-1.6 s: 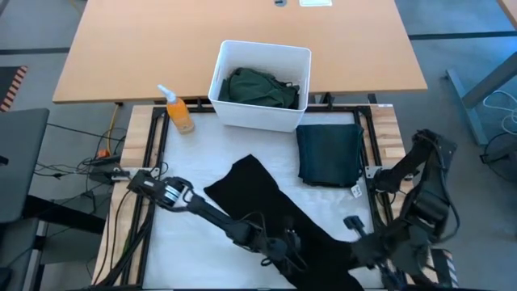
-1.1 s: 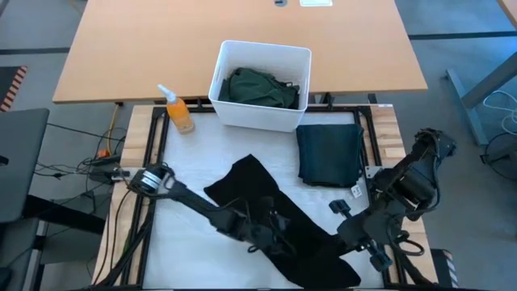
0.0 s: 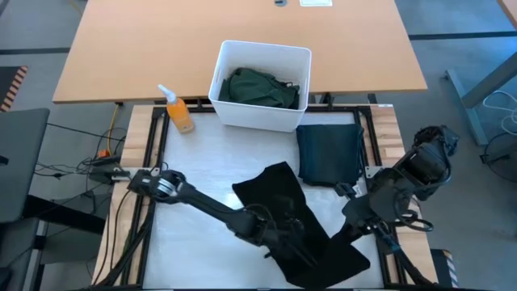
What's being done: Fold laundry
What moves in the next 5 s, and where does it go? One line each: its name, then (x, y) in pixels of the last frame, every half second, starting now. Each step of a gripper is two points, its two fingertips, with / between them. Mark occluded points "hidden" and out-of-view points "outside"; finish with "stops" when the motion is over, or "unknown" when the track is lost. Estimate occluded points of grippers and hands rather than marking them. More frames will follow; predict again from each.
black garment: (296, 230) (290, 225) (285, 221) (280, 217) (279, 216) (279, 216) (279, 216) (279, 216) (279, 212) (277, 206) (267, 199)
robot's left gripper: (302, 221)/(302, 221) (234, 176)/(234, 176) (219, 172)/(219, 172) (219, 170)/(219, 170) (253, 181)/(253, 181) (278, 183)/(281, 190) (273, 176)/(279, 187) (265, 178)/(271, 187) (257, 171)/(257, 171) (241, 164)/(242, 164) (219, 158)/(225, 161)
robot's right gripper: (342, 237)/(340, 236) (305, 208)/(304, 206) (272, 191)/(271, 190) (264, 171)/(263, 165) (295, 195)/(292, 187) (304, 214)/(302, 207) (307, 221)/(304, 215) (307, 221)/(304, 215) (305, 218)/(302, 211) (291, 199)/(290, 192) (279, 177)/(278, 167)

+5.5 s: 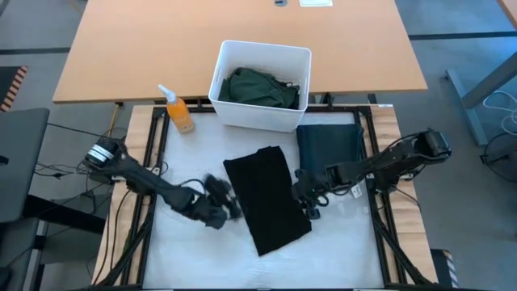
black garment: (267, 199) (255, 203) (243, 207) (243, 208) (245, 208) (250, 209) (262, 212) (266, 215) stops
robot's left gripper: (239, 185)/(243, 190) (266, 228)/(266, 228) (227, 227)/(227, 227) (228, 214)/(228, 214) (240, 244)/(240, 244) (230, 247)/(230, 247) (227, 241)/(227, 241) (219, 241)/(219, 241) (237, 251)/(237, 251) (235, 249)/(235, 252) (228, 244)/(229, 254)
robot's right gripper: (291, 205)/(289, 197) (285, 217)/(284, 209) (286, 210)/(284, 202) (272, 185)/(271, 177) (272, 184)/(271, 183) (286, 186)/(286, 185) (306, 214)/(306, 213) (318, 226)/(317, 223) (308, 226)/(306, 223) (295, 228)/(294, 224) (292, 227)/(291, 223)

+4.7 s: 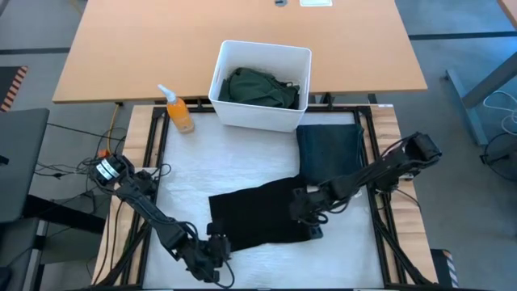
black garment: (266, 215) (266, 215) (262, 219) (262, 219) (262, 218) (252, 216) (233, 209) (233, 209) (247, 212) (261, 215) (275, 218)
robot's left gripper: (233, 251)/(232, 258) (227, 242)/(228, 252) (223, 254)/(223, 262) (211, 247)/(211, 255) (226, 215)/(228, 221) (215, 194)/(217, 200) (234, 191)/(236, 198) (240, 200)/(242, 207) (241, 198)/(243, 205) (242, 198)/(244, 205) (270, 210)/(271, 217)
robot's right gripper: (294, 226)/(292, 222) (293, 228)/(292, 224) (293, 228)/(292, 224) (299, 228)/(298, 224) (296, 212)/(296, 208) (304, 242)/(303, 238) (294, 217)/(292, 213) (284, 210)/(278, 203) (277, 211)/(271, 205) (289, 212)/(288, 211) (313, 222)/(313, 221)

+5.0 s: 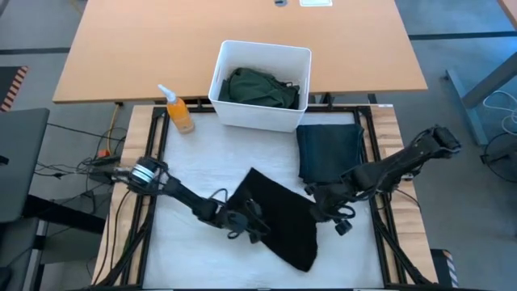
black garment: (275, 218) (274, 218) (273, 218) (271, 219) (267, 220) (264, 215) (263, 209) stops
robot's left gripper: (270, 210)/(271, 217) (291, 234)/(290, 241) (273, 231)/(273, 236) (271, 238)/(271, 240) (269, 252)/(269, 253) (250, 248)/(250, 248) (257, 238)/(257, 238) (267, 221)/(267, 221) (261, 213)/(261, 217) (262, 207)/(262, 220) (252, 210)/(252, 213)
robot's right gripper: (313, 222)/(313, 221) (307, 223)/(306, 223) (292, 209)/(292, 208) (287, 206)/(286, 205) (273, 204)/(272, 203) (271, 202)/(270, 201) (266, 193)/(265, 192) (266, 191)/(265, 189) (266, 192)/(265, 184) stops

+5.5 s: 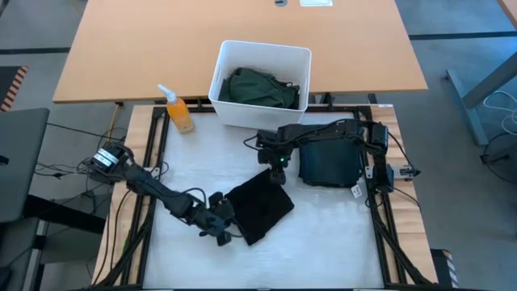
robot's left gripper: (237, 221)/(237, 221) (238, 223)/(238, 223) (245, 223)/(245, 223) (245, 225)/(245, 225) (234, 221)/(234, 221) (216, 203)/(216, 203) (225, 194)/(226, 198) (221, 178)/(224, 185) (246, 209)/(247, 214) (232, 189)/(233, 192) (241, 192)/(241, 193)
robot's right gripper: (271, 182)/(272, 173) (270, 171)/(269, 159) (293, 217)/(287, 204) (279, 219)/(277, 205) (274, 219)/(273, 207) (280, 226)/(277, 214) (279, 226)/(277, 214) (278, 227)/(276, 215) (276, 225)/(274, 213) (279, 222)/(276, 210) (275, 204)/(272, 192)

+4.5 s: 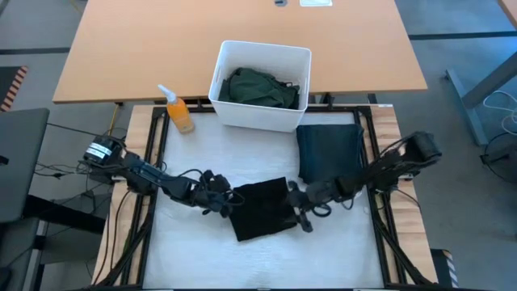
black garment: (262, 209) (263, 209) (263, 209) (263, 206) (261, 209) (260, 220) (262, 221) (263, 220) (264, 221) (264, 221) (268, 215)
robot's left gripper: (232, 189)/(233, 192) (241, 192)/(241, 193) (254, 228)/(254, 228) (250, 227)/(250, 227) (244, 218)/(244, 218) (230, 193)/(230, 193) (247, 212)/(247, 212) (250, 182)/(250, 182) (250, 202)/(250, 202) (261, 243)/(261, 243) (248, 236)/(248, 236)
robot's right gripper: (279, 222)/(276, 210) (275, 204)/(272, 192) (264, 204)/(263, 194) (269, 190)/(269, 190) (278, 194)/(278, 194) (275, 217)/(275, 214) (278, 211)/(278, 204) (281, 215)/(281, 210) (279, 213)/(277, 208) (255, 214)/(254, 209) (270, 209)/(270, 206)

